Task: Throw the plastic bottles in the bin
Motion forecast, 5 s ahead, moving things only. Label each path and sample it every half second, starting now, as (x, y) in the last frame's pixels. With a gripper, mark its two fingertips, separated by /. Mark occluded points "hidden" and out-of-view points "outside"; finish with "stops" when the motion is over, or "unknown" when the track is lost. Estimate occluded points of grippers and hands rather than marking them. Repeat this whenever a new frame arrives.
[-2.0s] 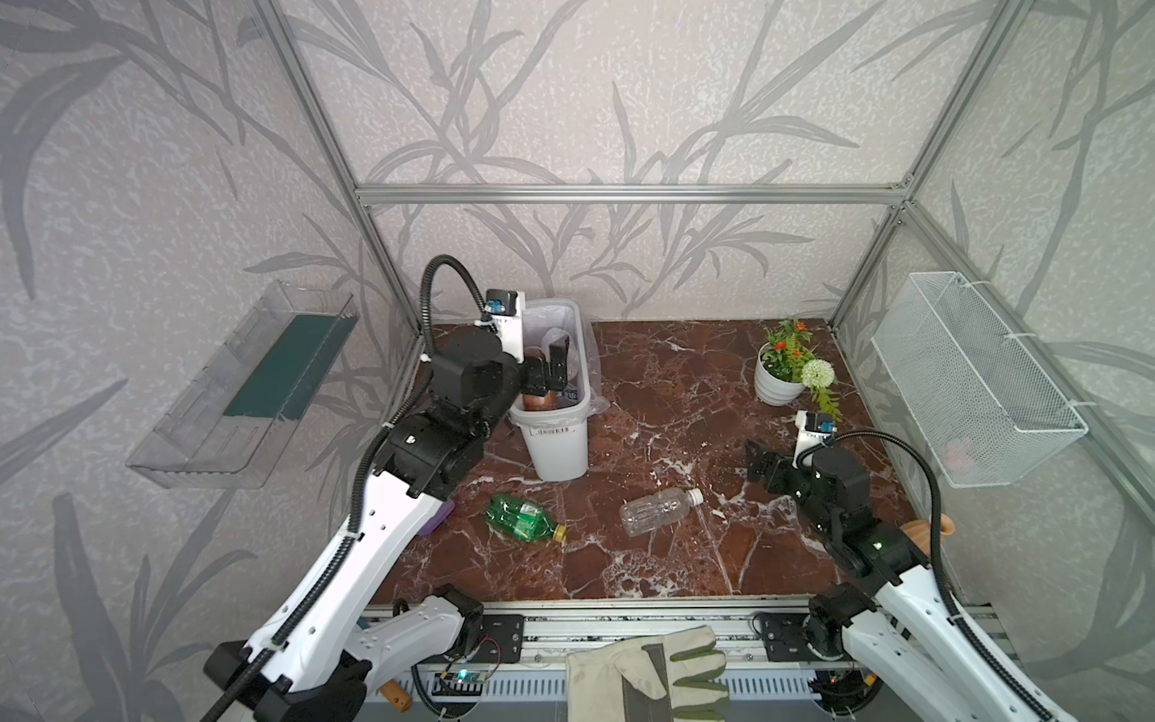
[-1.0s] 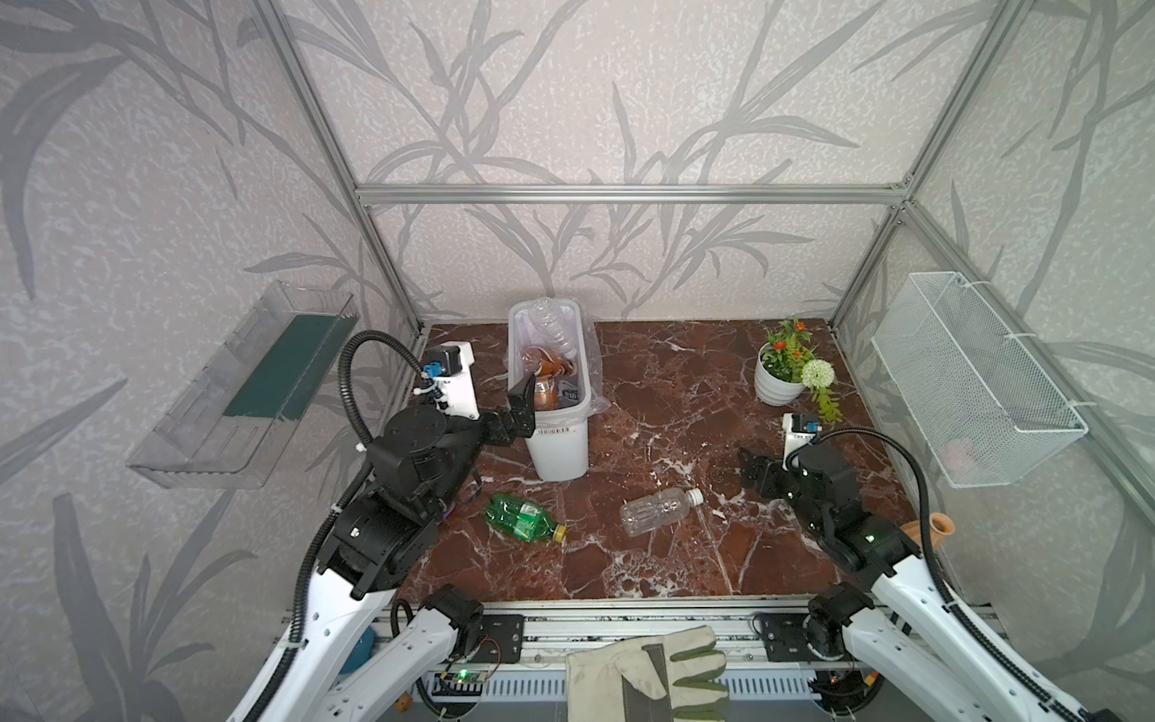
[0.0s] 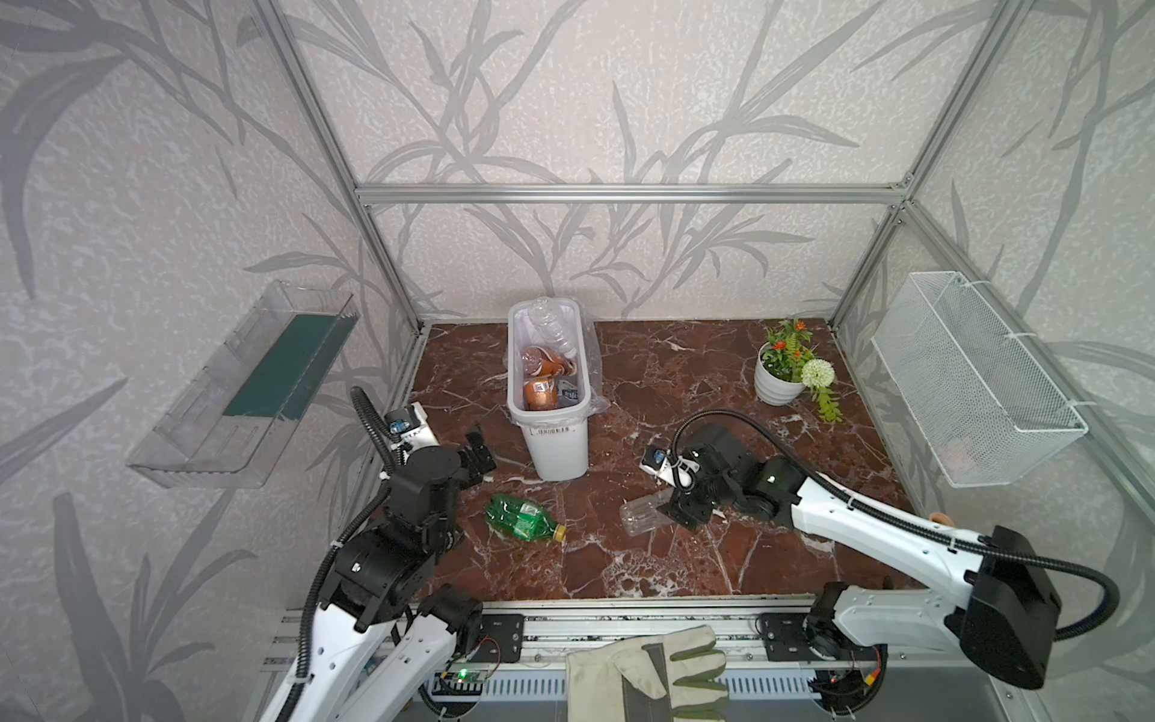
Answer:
clear plastic bottle: (659, 511) (659, 511) (659, 511) (659, 512) (657, 471) (651, 401) (565, 345) (561, 389) stops
robot's left gripper: (421, 447)/(476, 426) (423, 469)/(472, 442) (431, 486)/(475, 455) (432, 487)/(476, 457) (433, 493)/(475, 461) (433, 502)/(474, 468) (433, 503)/(474, 469) (430, 504)/(471, 470) (453, 519)/(486, 482) (467, 536)/(496, 497) (443, 526)/(472, 484)
robot's right gripper: (659, 510)/(673, 470) (647, 531)/(651, 491) (642, 537)/(642, 503) (643, 535)/(642, 509) (634, 486)/(641, 459) (631, 410)/(648, 379) (532, 353)/(556, 320) (616, 329)/(660, 281) (647, 406)/(687, 369) (657, 446)/(689, 417) (561, 554)/(581, 509)

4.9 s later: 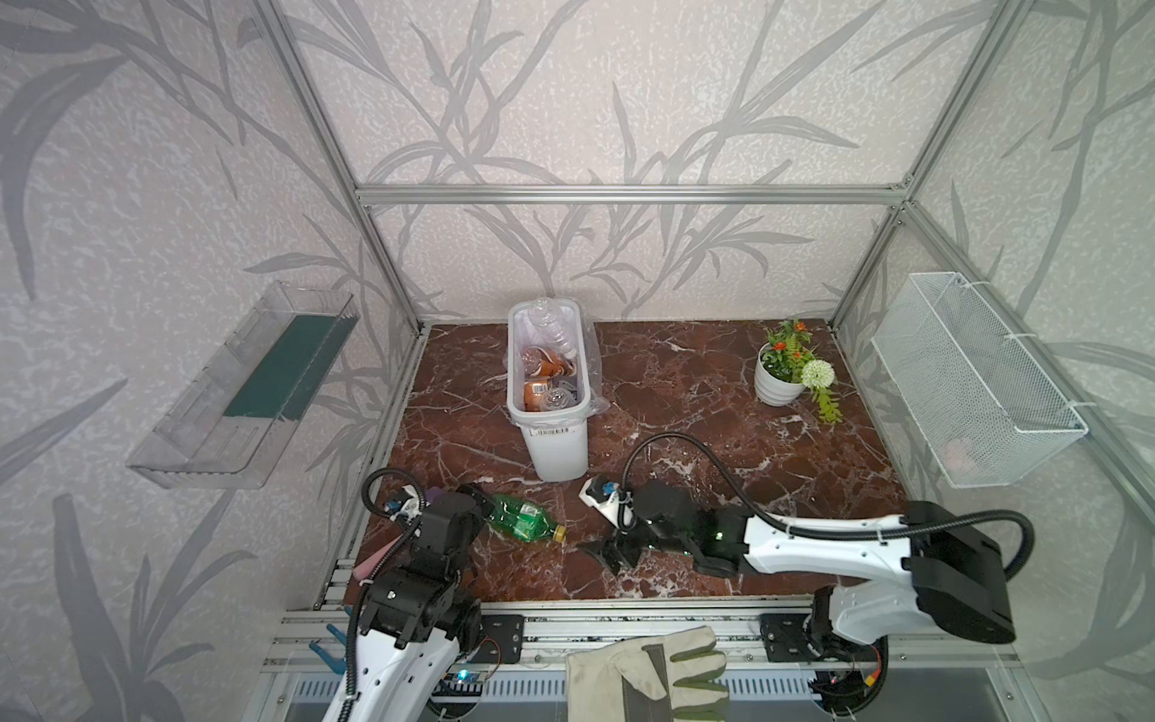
green plastic bottle: (523, 520) (521, 524) (516, 529) (514, 529) (514, 527) (516, 527) (548, 512) (598, 471) (606, 423) (544, 367) (552, 371)
robot's left gripper: (447, 528)/(476, 488) (428, 526)/(453, 481) (430, 524)/(453, 480) (436, 523)/(457, 479) stops
robot's right gripper: (578, 545)/(599, 503) (520, 556)/(540, 512) (502, 551)/(520, 505) (498, 543)/(515, 495) (497, 541)/(506, 503) (507, 540)/(515, 511) (531, 529)/(542, 499) (576, 484)/(592, 451) (582, 420)/(605, 385) (533, 379)/(567, 348) (578, 350)/(618, 312)

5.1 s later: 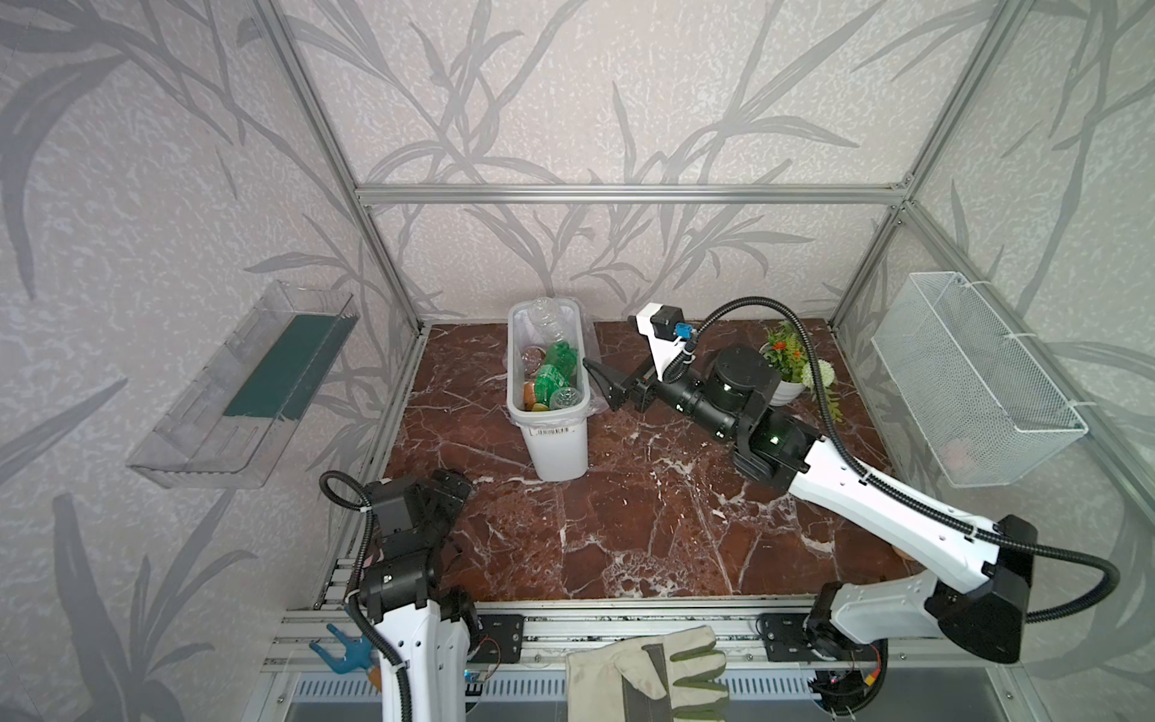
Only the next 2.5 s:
robot's left gripper: (438, 516)/(459, 473) (429, 508)/(454, 466) (440, 456)/(483, 429) (444, 432)/(491, 423) stops
robot's right gripper: (586, 360)/(626, 321) (698, 403)/(742, 380) (742, 431)/(785, 424) (740, 425)/(782, 420) stops

